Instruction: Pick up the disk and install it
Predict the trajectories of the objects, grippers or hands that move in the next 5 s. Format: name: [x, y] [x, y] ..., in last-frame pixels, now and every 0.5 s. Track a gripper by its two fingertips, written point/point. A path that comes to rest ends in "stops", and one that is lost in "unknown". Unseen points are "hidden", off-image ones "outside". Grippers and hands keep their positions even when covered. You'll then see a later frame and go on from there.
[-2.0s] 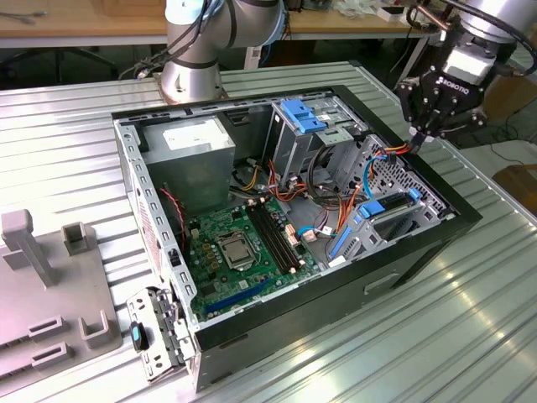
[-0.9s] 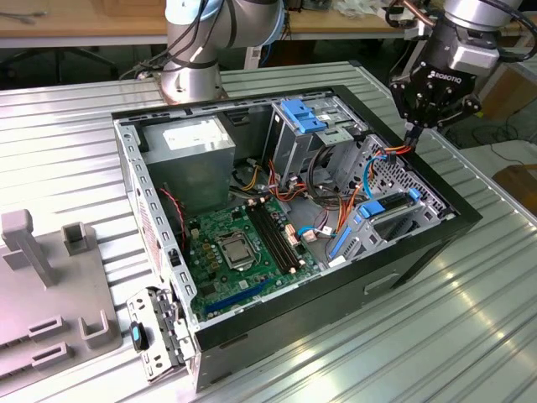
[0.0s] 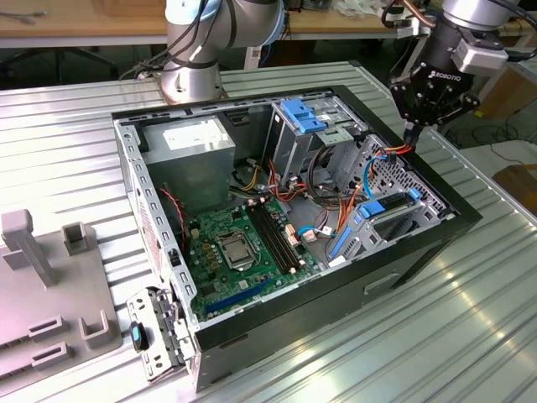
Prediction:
gripper: [410, 137]/[410, 137] [410, 136]/[411, 136] [408, 136]/[413, 136] [404, 135]/[420, 136] [404, 136]/[419, 136] [408, 140]/[424, 140] [412, 143]/[428, 142] [408, 141]/[424, 140] [405, 141]/[420, 140] stops

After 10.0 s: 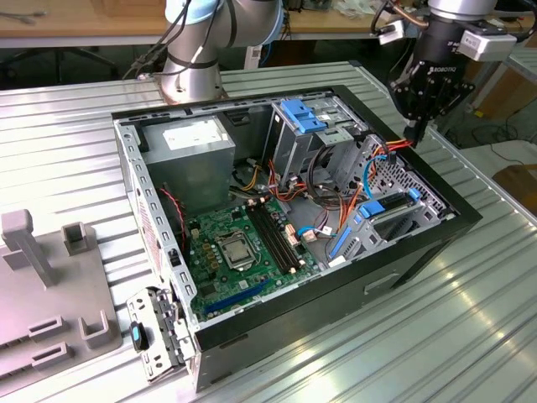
black SATA power connector: [413, 143] [413, 141] [414, 140] [411, 139] [406, 139] [399, 134] [397, 133] [397, 132] [398, 133] [402, 138] [409, 144]
gripper: [411, 134]/[415, 134] [412, 132]/[416, 131] [412, 131]/[416, 131] [406, 132]/[410, 132] [404, 132]/[408, 132] [397, 126]/[401, 126] [396, 126]/[400, 126] [396, 126]/[400, 126] [397, 127]/[401, 127] [402, 132]/[406, 132] [409, 138]/[413, 138]

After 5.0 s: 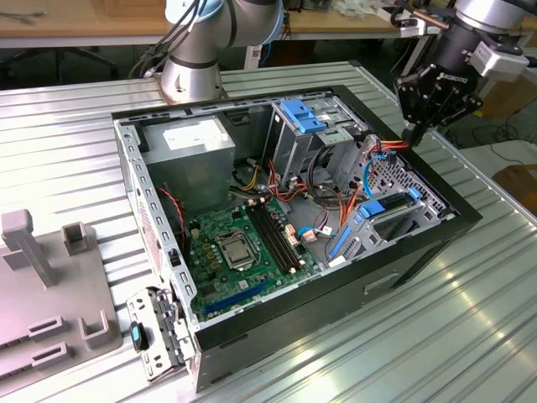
black SATA power connector: [409, 144] [410, 147] [411, 149] [411, 149] [414, 152] [417, 155] [419, 158] [415, 160] [412, 161] [409, 163] [406, 165]
gripper: [409, 138]/[413, 138] [411, 140]/[415, 141] [411, 141]/[415, 142] [411, 142]/[415, 143] [414, 145]/[418, 146] [419, 150]/[423, 151] [419, 151]/[423, 153] [419, 152]/[423, 154] [414, 153]/[418, 155] [409, 155]/[413, 157] [408, 155]/[412, 157]

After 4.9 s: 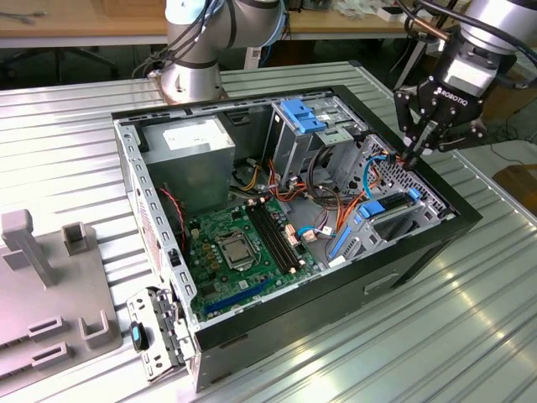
black SATA power connector: [406, 165] [403, 166] [400, 167] [398, 168] [395, 169] [394, 172] [395, 176] [396, 179] stops
gripper: [409, 155]/[412, 157] [407, 157]/[411, 159] [406, 159]/[409, 161] [400, 161]/[403, 163] [399, 162]/[403, 164] [401, 165]/[405, 167] [404, 169]/[408, 172] [404, 171]/[407, 174] [404, 172]/[408, 175] stops

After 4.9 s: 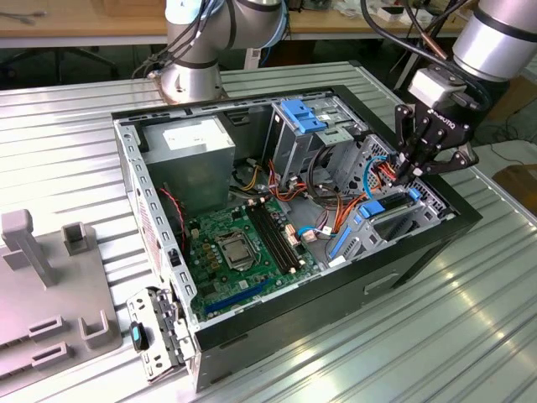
black SATA power connector: [396, 181] [399, 184] [400, 186] [399, 186] [399, 187] [399, 188] stops

